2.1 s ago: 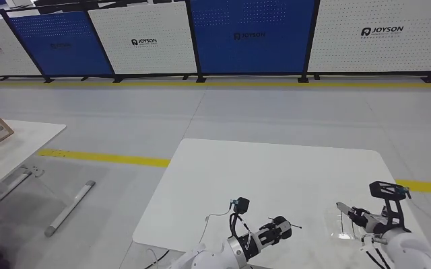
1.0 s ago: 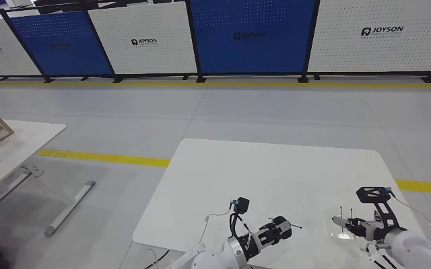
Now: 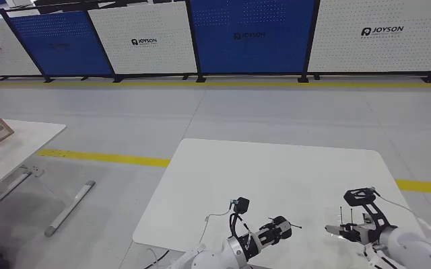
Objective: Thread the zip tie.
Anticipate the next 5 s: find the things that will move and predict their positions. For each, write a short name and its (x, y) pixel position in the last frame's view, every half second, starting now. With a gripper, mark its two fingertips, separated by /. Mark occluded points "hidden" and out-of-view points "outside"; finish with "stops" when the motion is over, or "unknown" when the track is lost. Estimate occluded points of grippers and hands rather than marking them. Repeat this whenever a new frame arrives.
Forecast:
black zip tie: (341, 220) (341, 220) (341, 220) (341, 220) (341, 220) (341, 220) (341, 220) (341, 220) (340, 220) (342, 220) (350, 224)
robot's right gripper: (326, 229)/(365, 223) (323, 232)/(362, 226) (320, 226)/(360, 223) (329, 221)/(363, 223) (333, 222)/(357, 224) (334, 219)/(352, 221) (333, 219)/(347, 221) (332, 220)/(345, 222) (337, 221)/(338, 221) (343, 220)/(343, 220) (348, 222)/(349, 223)

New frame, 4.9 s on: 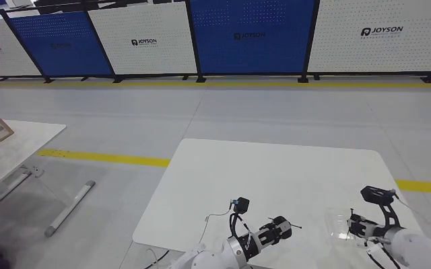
black zip tie: (349, 224) (355, 220) (362, 215) (366, 215) (372, 216) (374, 216) (377, 215) (375, 219) (370, 218) (366, 218) (362, 219)
robot's right gripper: (348, 222)/(348, 222) (350, 220)/(350, 220) (361, 216)/(361, 216) (371, 207)/(371, 207) (373, 212)/(373, 212) (377, 211)/(377, 211) (377, 212)/(377, 212) (374, 215)/(374, 216) (368, 214)/(368, 214) (357, 216)/(357, 216) (357, 216)/(357, 216)

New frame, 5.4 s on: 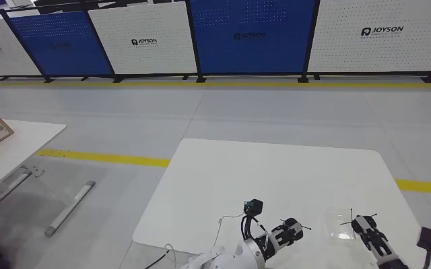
black zip tie: (359, 219) (341, 221) (335, 220) (336, 224) (332, 228) (327, 223) (326, 220) stops
robot's right gripper: (357, 216)/(357, 216) (332, 217)/(332, 217) (332, 217)/(332, 217) (337, 218)/(337, 218) (330, 227)/(330, 227) (328, 217)/(328, 217) (325, 215)/(325, 215) (327, 214)/(327, 215) (330, 215)/(330, 215) (329, 216)/(329, 217) (325, 214)/(325, 214)

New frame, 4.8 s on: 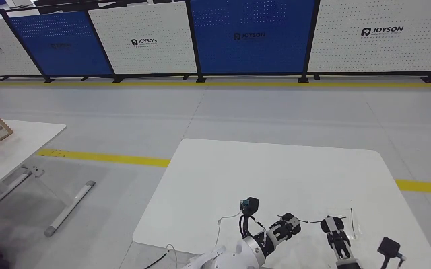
black zip tie: (328, 220) (329, 219) (330, 218) (327, 217) (324, 215) (323, 214) (323, 215) (323, 216) (323, 217) (319, 216) (319, 216)
robot's right gripper: (327, 216)/(327, 216) (329, 214)/(329, 214) (329, 214)/(329, 214) (323, 213)/(323, 213) (324, 211)/(324, 211) (323, 210)/(323, 210) (322, 211)/(322, 211) (322, 212)/(322, 212) (322, 212)/(322, 212) (318, 212)/(318, 212) (319, 212)/(319, 212)

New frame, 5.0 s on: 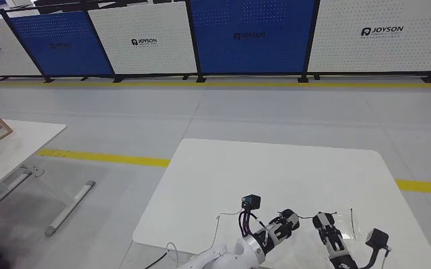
black zip tie: (292, 215) (293, 219) (294, 222) (295, 225) (298, 225) (300, 225) (303, 226) (304, 226) (302, 225) stops
black zip tie: (319, 216) (321, 216) (322, 216) (324, 216) (328, 216) (330, 215) (331, 215) (331, 215) (330, 215) (326, 215) (326, 215)
robot's left gripper: (299, 213)/(299, 213) (302, 214)/(303, 214) (294, 213)/(306, 213) (296, 216)/(308, 216) (294, 214)/(306, 213) (294, 215)/(308, 214) (298, 219)/(311, 219) (299, 215)/(310, 215) (300, 221)/(315, 223) (303, 217)/(313, 217) (306, 215)/(313, 215)
robot's right gripper: (319, 212)/(319, 212) (319, 212)/(319, 212) (320, 212)/(320, 212) (323, 212)/(323, 212) (327, 212)/(327, 212) (329, 211)/(329, 211) (329, 211)/(329, 211) (331, 211)/(331, 211) (330, 210)/(330, 210) (325, 211)/(325, 211) (325, 211)/(325, 212)

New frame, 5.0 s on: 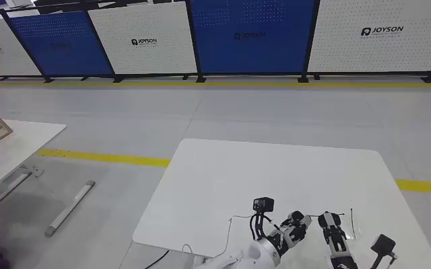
black zip tie: (298, 225) (299, 225) (299, 225) (299, 226) (299, 227) (297, 225) (292, 223) (291, 224) (282, 218) (281, 218) (281, 215)
black zip tie: (326, 215) (325, 216) (325, 216) (324, 217) (324, 217) (321, 215) (317, 212) (317, 215) (306, 208) stops
robot's left gripper: (306, 215)/(313, 215) (307, 214)/(310, 214) (309, 215)/(309, 215) (310, 217)/(311, 217) (310, 217)/(311, 217) (309, 217)/(309, 217) (303, 212)/(303, 212) (303, 214)/(303, 214) (293, 208)/(293, 208) (292, 210)/(292, 210) (292, 205)/(292, 205)
robot's right gripper: (325, 211)/(325, 212) (326, 212)/(326, 212) (324, 212)/(324, 212) (323, 212)/(323, 212) (322, 212)/(322, 213) (321, 212)/(321, 212) (325, 211)/(325, 217) (330, 216)/(328, 226) (324, 214)/(324, 221) (323, 214)/(326, 220) (320, 213)/(325, 217)

